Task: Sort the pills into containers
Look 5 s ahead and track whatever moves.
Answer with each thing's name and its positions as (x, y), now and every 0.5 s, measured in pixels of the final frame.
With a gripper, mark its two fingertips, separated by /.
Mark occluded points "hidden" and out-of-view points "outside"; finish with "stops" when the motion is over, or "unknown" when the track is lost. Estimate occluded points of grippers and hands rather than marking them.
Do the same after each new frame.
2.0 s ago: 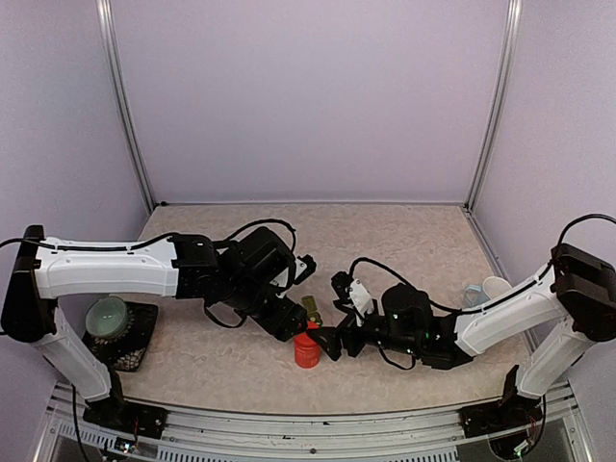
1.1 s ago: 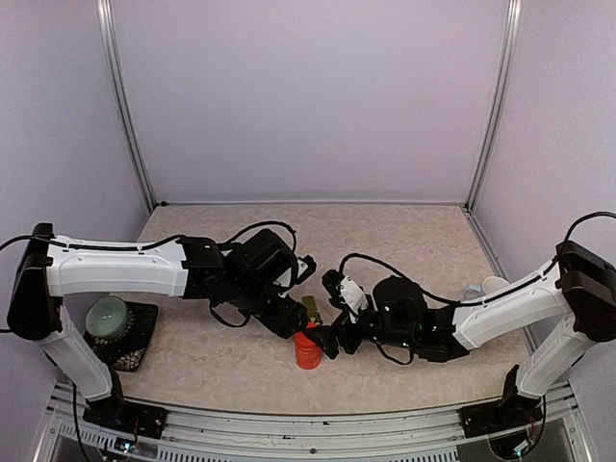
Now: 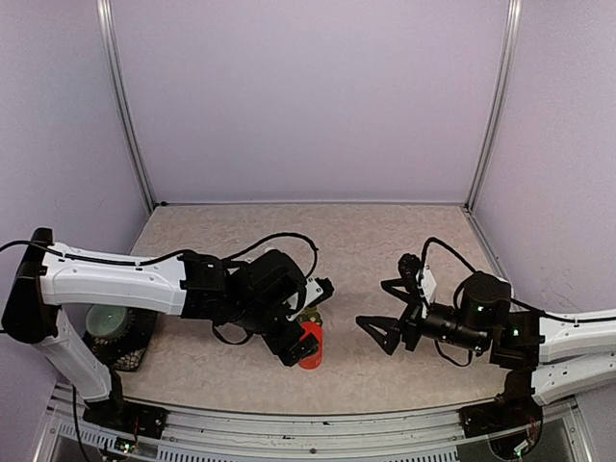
red pill bottle: (310, 348) (310, 348) (311, 346) (326, 323) (341, 315) (346, 312) (347, 308) (347, 307) (347, 304) (345, 304) (351, 297)
red bottle cap: (309, 331) (310, 331) (310, 329) (324, 305) (338, 294) (342, 291) (341, 287) (340, 286) (339, 284) (338, 284) (346, 277)
robot's left gripper: (289, 317)/(315, 351) (296, 332)/(316, 362) (302, 336)/(314, 354) (317, 317)/(331, 335) (335, 303)/(349, 324) (334, 304)/(350, 325) (336, 301)/(352, 321) (335, 300)/(351, 320) (335, 298)/(352, 318) (334, 297)/(350, 317) (327, 286)/(358, 323)
robot's right gripper: (358, 319)/(382, 285) (361, 323)/(385, 290) (363, 327)/(387, 295) (366, 359)/(383, 321) (343, 357)/(359, 312) (335, 345)/(351, 304) (334, 336)/(347, 302) (332, 323)/(343, 297) (329, 321)/(341, 292) (328, 318)/(338, 294) (332, 313)/(343, 289)

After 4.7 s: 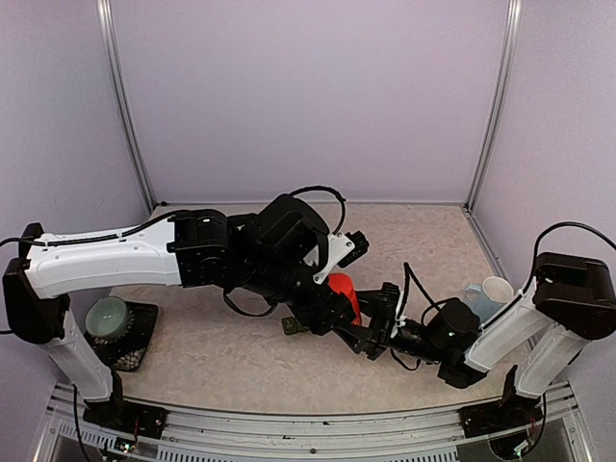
red pill bottle: (345, 304) (355, 293) (358, 294) (358, 296) (358, 296) (358, 295) (356, 299) (369, 308) (378, 313) (377, 308) (380, 298)
red bottle cap: (338, 284) (350, 273) (351, 273) (350, 274) (350, 273) (349, 273) (348, 277) (362, 284) (371, 287) (368, 282) (372, 271)
robot's left gripper: (329, 292)/(353, 320) (320, 275)/(352, 311) (340, 240)/(378, 274) (335, 257)/(363, 282) (336, 270)/(360, 291) (338, 268)/(364, 290) (342, 274)/(360, 291) (361, 286)/(373, 312) (364, 288)/(372, 345) (369, 246)/(402, 285) (356, 247)/(391, 278)
robot's right gripper: (328, 318)/(339, 294) (339, 307)/(350, 283) (340, 308)/(351, 285) (342, 306)/(355, 285) (342, 308)/(355, 286) (342, 308)/(354, 286) (341, 312)/(352, 290) (355, 324)/(358, 298) (372, 333)/(365, 305) (360, 322)/(361, 298) (365, 314)/(368, 290)

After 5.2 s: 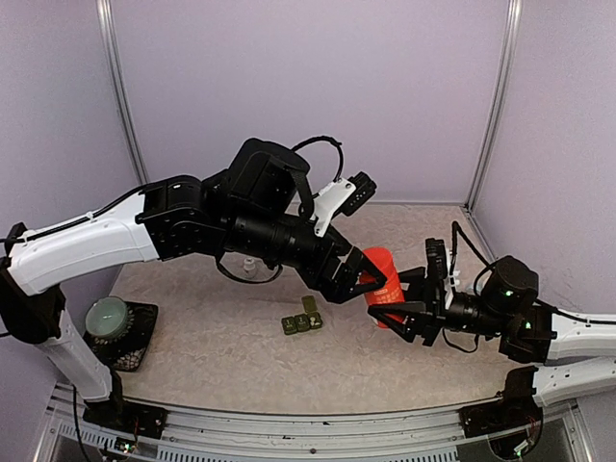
red pill bottle: (384, 291) (386, 288) (378, 296) (382, 299) (384, 306) (382, 314) (381, 316) (386, 318) (391, 317) stops
red bottle cap: (376, 263) (379, 258) (312, 310) (289, 356) (274, 386) (274, 386) hidden hidden hidden hidden (293, 358)
green pill organizer: (302, 320) (302, 320) (302, 320) (299, 313) stops
robot's left gripper: (349, 249)/(382, 280) (338, 249)/(369, 279) (358, 219)/(391, 251) (280, 260)/(313, 282) (245, 345)/(276, 364) (252, 370)/(284, 393) (271, 381)/(289, 397) (288, 367)/(304, 382) (294, 343)/(309, 359) (287, 340)/(320, 372) (267, 343)/(293, 357)
robot's right gripper: (370, 307)/(374, 284) (373, 304)/(377, 280) (367, 312)/(370, 288) (378, 308)/(382, 284) (373, 321)/(379, 297) (370, 329)/(377, 307) (370, 332)/(377, 310) (370, 334)/(377, 313) (380, 329)/(388, 309) stops

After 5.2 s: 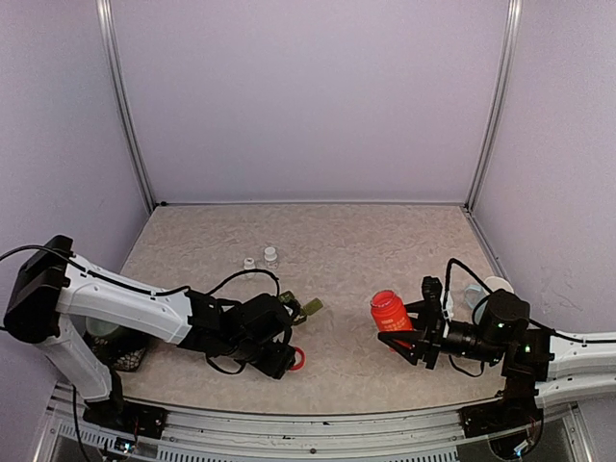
red pill bottle: (392, 320) (393, 325) (392, 330) (379, 334) (364, 338) (341, 339) (325, 341) stops
red bottle cap: (293, 358) (297, 359) (302, 356) (315, 328) (325, 303) (314, 305) (299, 315) (279, 333) (261, 358) stops
robot's left gripper: (270, 349)/(293, 362) (277, 351)/(284, 356) (297, 351)/(297, 351) (311, 313)/(311, 314) (317, 297)/(318, 297) (303, 304)/(304, 305) (302, 308)/(303, 308) (272, 327)/(273, 327) (246, 341)/(263, 346) (284, 316)/(307, 329) (303, 325)/(325, 341)
robot's right gripper: (381, 333)/(388, 312) (382, 333)/(389, 312) (383, 343)/(389, 322) (382, 341)/(390, 319) (352, 351)/(358, 328) (327, 345)/(334, 323) (316, 354)/(322, 333) (311, 356)/(318, 335) stops

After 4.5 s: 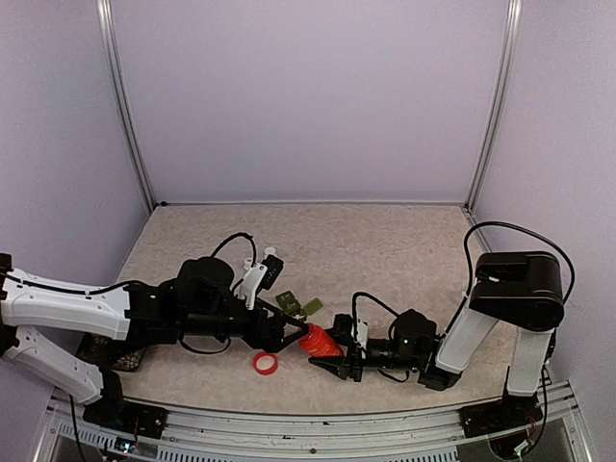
red bottle cap: (265, 363) (265, 361) (265, 361) (265, 361) (265, 361) (265, 361) (265, 361) hidden hidden (267, 357) (300, 297)
robot's left gripper: (284, 316)/(307, 329) (303, 325)/(325, 341) (312, 328)/(326, 338) (313, 324)/(330, 335) (312, 329)/(343, 355) (283, 302)/(320, 324) (251, 350)/(283, 376) (255, 349)/(277, 366) (256, 352)/(276, 366) (260, 351)/(275, 362) (292, 284)/(307, 294)
robot's right gripper: (310, 359)/(316, 337) (310, 357)/(315, 335) (310, 357)/(315, 335) (315, 354)/(330, 313) (347, 351)/(364, 311) (371, 335)/(393, 303) (372, 324)/(395, 293) (375, 323)/(395, 295) (374, 324)/(394, 297) (373, 330)/(390, 300) (366, 336)/(371, 297)

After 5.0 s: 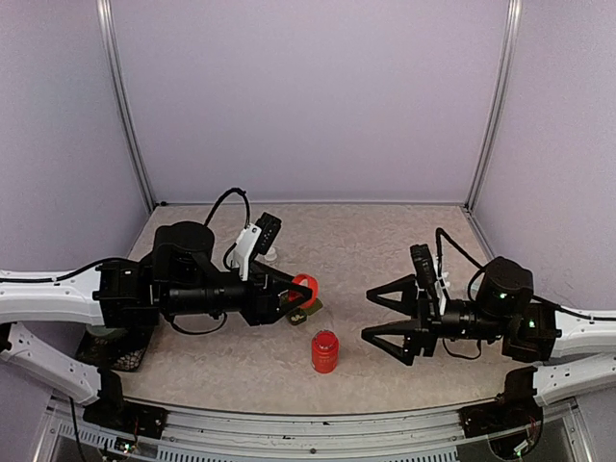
red bottle cap: (303, 291) (323, 290) (342, 289) (348, 295) (350, 297) (353, 292) (355, 280) (358, 268) (353, 300) (342, 325) (325, 333)
robot's left gripper: (295, 283)/(309, 293) (323, 271)/(332, 290) (337, 274)/(342, 297) (342, 280)/(347, 304) (344, 282)/(349, 305) (344, 279)/(350, 302) (342, 271)/(352, 307) (288, 275)/(306, 314) (282, 337)/(308, 370) (285, 341)/(314, 369) (274, 337)/(305, 363)
robot's right gripper: (364, 333)/(368, 296) (383, 275)/(367, 269) (368, 295)/(342, 291) (366, 290)/(339, 287) (359, 292)/(337, 289) (358, 290)/(340, 289) (357, 289)/(340, 288) (362, 272)/(354, 266) (344, 313)/(352, 303) (331, 330)/(342, 317) (316, 339)/(329, 323)

